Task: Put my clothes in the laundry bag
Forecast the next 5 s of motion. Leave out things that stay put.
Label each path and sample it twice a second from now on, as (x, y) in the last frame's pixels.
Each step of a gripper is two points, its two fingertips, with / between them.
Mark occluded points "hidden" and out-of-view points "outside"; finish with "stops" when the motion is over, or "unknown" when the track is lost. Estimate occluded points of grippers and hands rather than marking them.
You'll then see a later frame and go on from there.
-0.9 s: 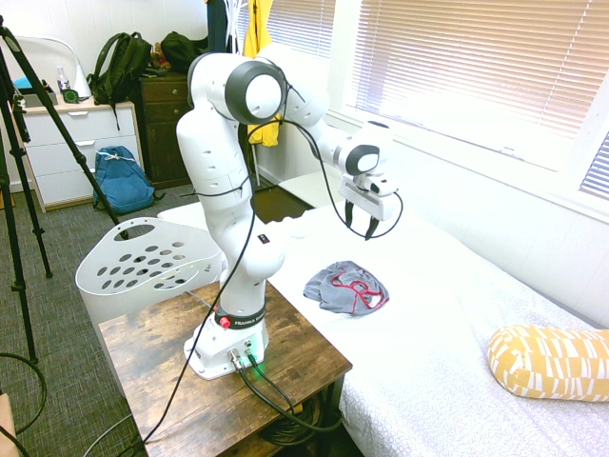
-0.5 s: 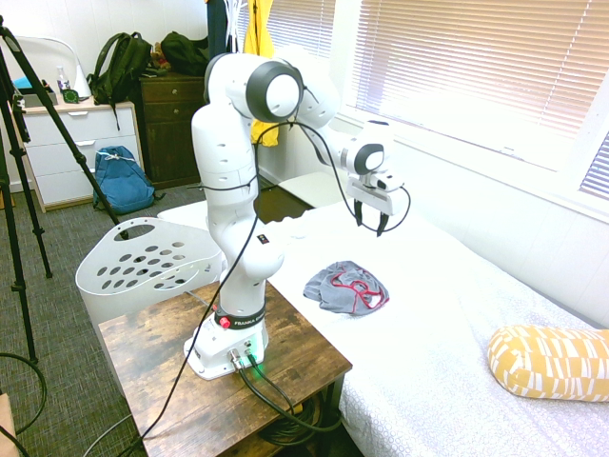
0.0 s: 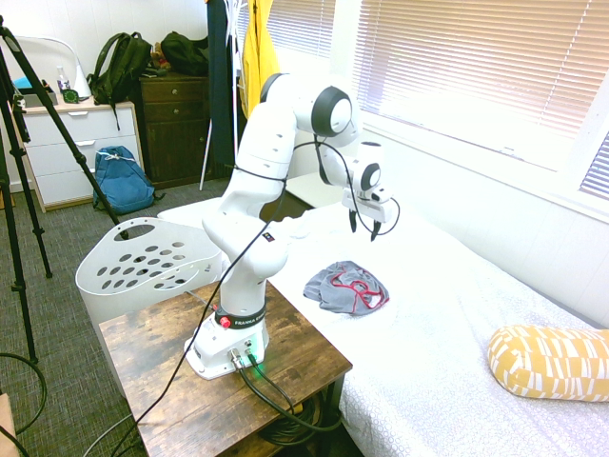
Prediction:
gray garment with red trim: (346, 288) (346, 288) (346, 289) (346, 290) (346, 290) (346, 289) (352, 273) (344, 234) (287, 188) (239, 168) (210, 182)
gripper: (373, 241)/(356, 233) (361, 280)/(346, 270) (352, 301)/(337, 290) (349, 303)/(336, 294) (346, 300)/(339, 295) (344, 296)/(342, 294) (361, 260)/(360, 259) (358, 167)/(356, 167) (293, 107)/(291, 107) (249, 123)/(247, 123) (194, 137)/(192, 137)

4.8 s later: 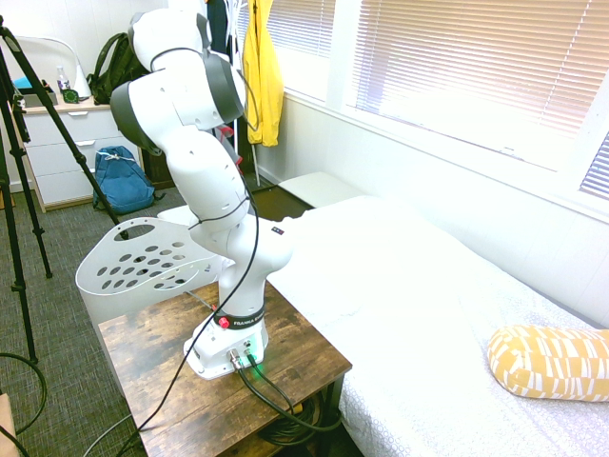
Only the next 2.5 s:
gray garment with red trim: (215, 174) (202, 193) (188, 211) (186, 213) hidden hidden
gripper: (218, 125)/(216, 125) (184, 150)/(181, 150) (188, 170)/(185, 170) (187, 170)/(181, 171) (213, 164)/(197, 166) (319, 179)/(298, 180)

